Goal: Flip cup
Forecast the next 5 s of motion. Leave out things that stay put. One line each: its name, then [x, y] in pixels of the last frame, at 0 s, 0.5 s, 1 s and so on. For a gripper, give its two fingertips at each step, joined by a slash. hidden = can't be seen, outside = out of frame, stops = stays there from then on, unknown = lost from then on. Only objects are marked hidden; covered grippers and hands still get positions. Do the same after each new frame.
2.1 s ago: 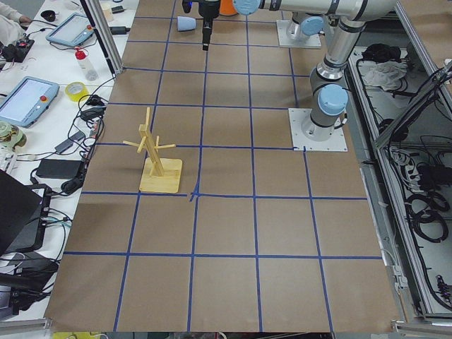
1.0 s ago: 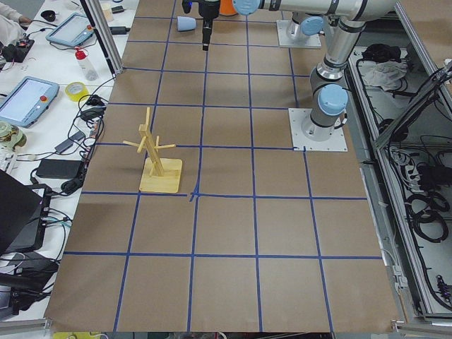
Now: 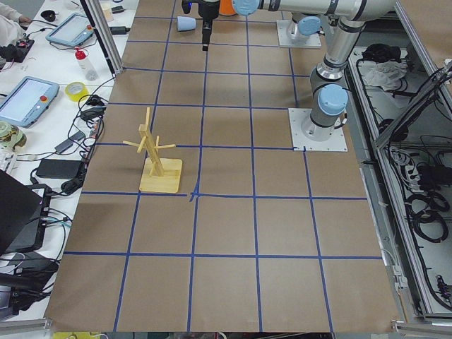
light blue cup: [186, 24] [186, 24] [186, 24] [186, 24] [185, 29] [183, 34] [187, 48] [194, 63] [196, 68] [199, 73] [201, 76]
robot's left gripper: [205, 52]/[206, 38] [205, 52]/[206, 38] [205, 52]/[206, 38] [205, 51]/[206, 38] [205, 51]/[206, 38] [204, 52]/[205, 38] [205, 51]/[206, 37] [207, 51]/[208, 38] [207, 54]/[210, 40] [209, 55]/[211, 40] [214, 53]/[216, 38]
robot's right gripper: outside outside [186, 12]/[187, 4] [185, 27]/[185, 19] [186, 31]/[185, 23] [185, 32]/[182, 25] [196, 55]/[185, 49] [205, 71]/[191, 69] [206, 75]/[193, 74] stops

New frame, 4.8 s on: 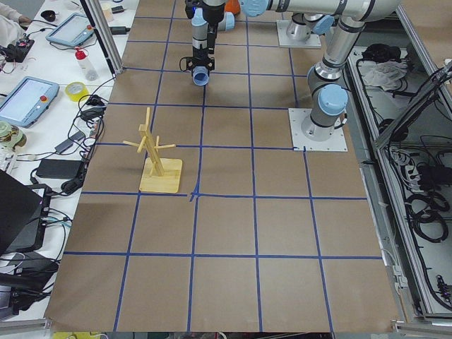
robot's left gripper: [211, 55]/[213, 40] [216, 51]/[218, 35] [212, 66]/[213, 48] [201, 76]/[201, 57] [195, 75]/[194, 56] [192, 79]/[192, 62] [196, 77]/[194, 61] [197, 77]/[195, 60] [202, 78]/[199, 61] [203, 74]/[200, 62] [200, 69]/[199, 67]
robot's right gripper: [208, 77]/[194, 77] [211, 70]/[194, 69] [221, 40]/[203, 39] [227, 7]/[210, 4] outside outside outside outside stops

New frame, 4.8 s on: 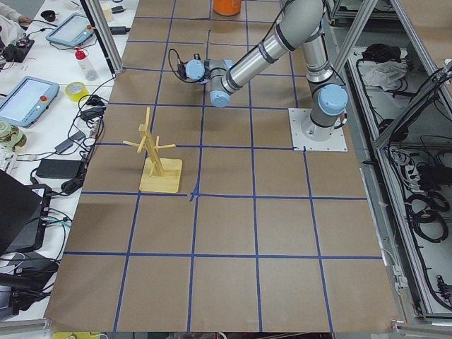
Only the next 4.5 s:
light blue cup: hidden hidden hidden [183, 79] [177, 97] [170, 114] [171, 117] stops
robot's left gripper: [201, 70]/[200, 66] [196, 63]/[196, 61] [189, 61]/[188, 59] [183, 74]/[183, 72] [176, 95]/[176, 93] [172, 109]/[172, 107] [174, 113]/[174, 111] [172, 114]/[172, 107] [179, 93]/[181, 80] [203, 56]/[206, 42]

